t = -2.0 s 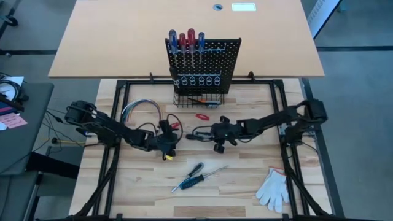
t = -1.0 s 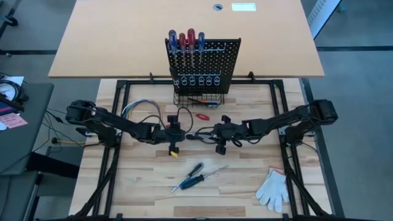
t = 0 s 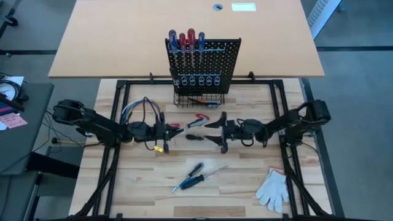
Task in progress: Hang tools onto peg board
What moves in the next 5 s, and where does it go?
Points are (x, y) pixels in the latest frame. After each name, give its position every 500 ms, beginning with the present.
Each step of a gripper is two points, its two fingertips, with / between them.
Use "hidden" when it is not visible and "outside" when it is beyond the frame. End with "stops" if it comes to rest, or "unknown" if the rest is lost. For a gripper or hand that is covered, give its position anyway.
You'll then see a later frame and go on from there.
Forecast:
gray and black screwdriver: (193, 125) (193, 125) (191, 110) (188, 83) (185, 79) (185, 77) (185, 75) (185, 74) stops
robot's right gripper: (204, 136)/(205, 126) (191, 131)/(191, 124) (191, 101)/(193, 95) (180, 80)/(183, 75) (181, 74)/(183, 69) (181, 74)/(183, 69) (181, 74)/(183, 69) (182, 75)/(184, 70) stops

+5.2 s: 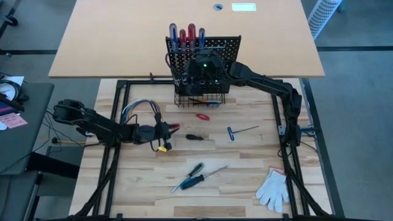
black screwdriver: (198, 138) (198, 138) (198, 138) (198, 138) (198, 138) (198, 138) hidden hidden (194, 127) (197, 128) (197, 130)
robot's left gripper: (179, 126)/(179, 128) (179, 127)/(179, 129) (179, 127)/(179, 129) (177, 127)/(178, 129) (175, 128)/(176, 130) (176, 127)/(176, 129) (175, 128)/(175, 130) (175, 128)/(175, 130) (178, 131)/(179, 134) (192, 138)/(192, 140) (202, 134)/(203, 142)
robot's right gripper: (183, 74)/(185, 69) (183, 70)/(184, 69) (186, 77)/(187, 73) (192, 98)/(192, 95) (204, 122)/(204, 119) (194, 144)/(194, 142) (187, 142)/(188, 133) (188, 140)/(188, 136) (189, 126)/(190, 122) (195, 129)/(195, 123) (194, 130)/(194, 125)

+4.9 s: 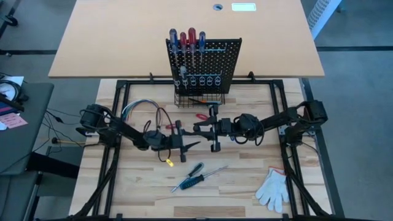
black screwdriver: (196, 129) (197, 132) (196, 136) (196, 136) (196, 132) (198, 117) (195, 87) (193, 73) (192, 75) stops
robot's left gripper: (200, 135)/(201, 142) (202, 132)/(204, 138) (203, 138)/(203, 139) (195, 134)/(195, 134) (194, 133)/(194, 133) (191, 134)/(192, 139) (184, 135)/(186, 142) stops
robot's right gripper: (194, 130)/(194, 124) (195, 134)/(194, 128) (193, 136)/(193, 131) (195, 138)/(195, 127) (195, 136)/(195, 131) (196, 106)/(198, 101) (192, 73)/(194, 69) (193, 70)/(196, 66) (192, 72)/(195, 68) (191, 75)/(194, 71) (192, 76)/(198, 68)

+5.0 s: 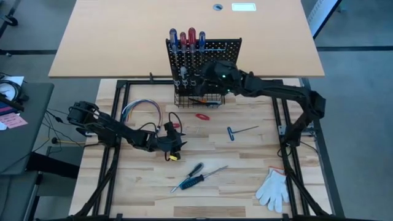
gray and black nut driver: (190, 176) (190, 176) (190, 176) (190, 176) (190, 176) (189, 176) (190, 167) (193, 150) stops
robot's left gripper: (185, 135)/(187, 142) (184, 135)/(186, 142) (186, 135)/(187, 142) (184, 136)/(186, 142) (182, 135)/(183, 142) (173, 130)/(174, 136) (175, 130)/(176, 136) (183, 140)/(185, 147) (186, 145)/(186, 151) (185, 144)/(185, 149) (183, 145)/(183, 146)
robot's right gripper: (193, 76)/(199, 68) (201, 104)/(204, 93) (198, 156)/(197, 146) (189, 162)/(188, 152) (198, 173)/(195, 163) (200, 174)/(196, 166) (198, 169)/(196, 164) (206, 151)/(205, 146) (206, 150)/(206, 145) stops

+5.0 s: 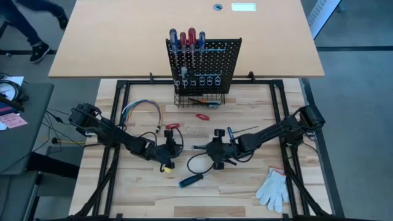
gray and black nut driver: (193, 147) (193, 134) (185, 135) (185, 137) (186, 129) (193, 107) (199, 85) (202, 76) stops
robot's left gripper: (183, 145)/(183, 146) (180, 137)/(180, 138) (178, 140)/(178, 140) (178, 141)/(178, 142) (177, 136)/(177, 138) (173, 127)/(175, 132) stops
robot's right gripper: (208, 152)/(209, 144) (209, 145)/(212, 133) (193, 145)/(193, 131) (188, 141)/(188, 134) (191, 125)/(192, 120) (212, 76)/(215, 72) (202, 73)/(205, 69) (200, 74)/(203, 71) (203, 76)/(210, 66) (214, 112)/(218, 101) (206, 144)/(209, 134)

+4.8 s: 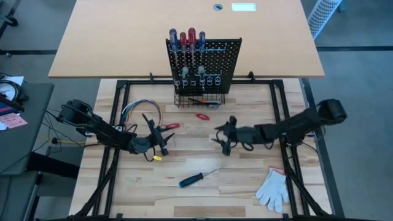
red T-handle hex key: (173, 130) (173, 130) (173, 130) (173, 130) (173, 130) (175, 132) (178, 135) (178, 133) stops
robot's right gripper: (212, 139)/(214, 128) (199, 146)/(201, 136) (197, 150)/(199, 139) (203, 146)/(205, 135) (208, 144)/(211, 133) (208, 144)/(211, 133) (202, 145)/(204, 134) (186, 137)/(188, 127) (182, 132)/(183, 125) stops

